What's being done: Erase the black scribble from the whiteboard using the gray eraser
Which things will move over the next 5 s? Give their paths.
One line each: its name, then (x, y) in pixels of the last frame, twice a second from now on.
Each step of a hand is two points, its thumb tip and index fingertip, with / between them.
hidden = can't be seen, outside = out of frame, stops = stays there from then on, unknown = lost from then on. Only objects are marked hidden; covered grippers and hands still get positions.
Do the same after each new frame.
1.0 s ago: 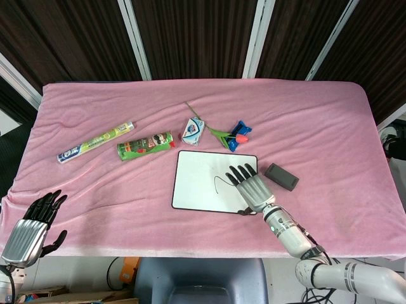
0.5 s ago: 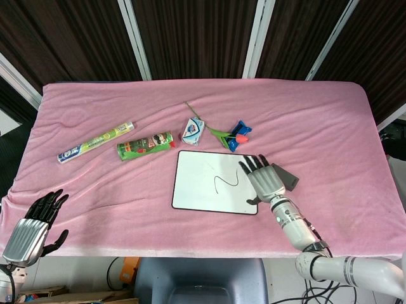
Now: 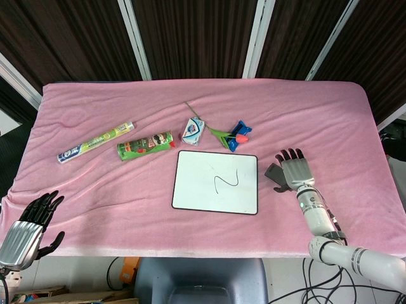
gray eraser: (282, 177) (282, 177) (281, 181) (279, 176) (258, 174) (231, 181) (219, 182) (210, 189) (221, 177) (226, 177) (233, 183)
left robot hand: (63, 232)/(63, 197) (63, 232)/(63, 197) (59, 231)/(57, 196) (58, 231)/(56, 196) (59, 231)/(57, 194) (57, 229)/(55, 193) stops
right robot hand: (275, 189)/(277, 156) (277, 189)/(280, 163) (275, 188)/(282, 167) (273, 184)/(280, 161) (252, 182)/(259, 160) (226, 189)/(229, 167) (216, 191)/(216, 168) (207, 198)/(205, 175) (218, 187)/(217, 164) (223, 186)/(222, 163) (230, 192)/(228, 170)

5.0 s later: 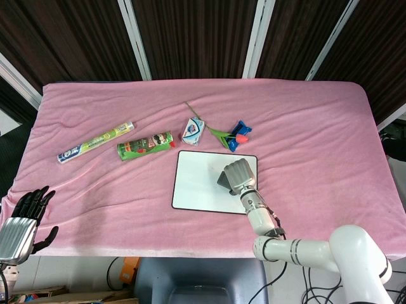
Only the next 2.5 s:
gray eraser: (233, 183) (239, 170) (233, 165) (229, 182) (266, 180) (284, 186)
left robot hand: (56, 227)/(55, 191) (58, 226)/(56, 191) (56, 225)/(55, 190) (59, 228)/(58, 192) (61, 230)/(60, 194) (65, 230)/(66, 194)
right robot hand: (230, 192)/(228, 170) (235, 179)/(235, 156) (230, 174)/(229, 151) (226, 190)/(223, 168) (264, 189)/(264, 166) (280, 195)/(280, 172)

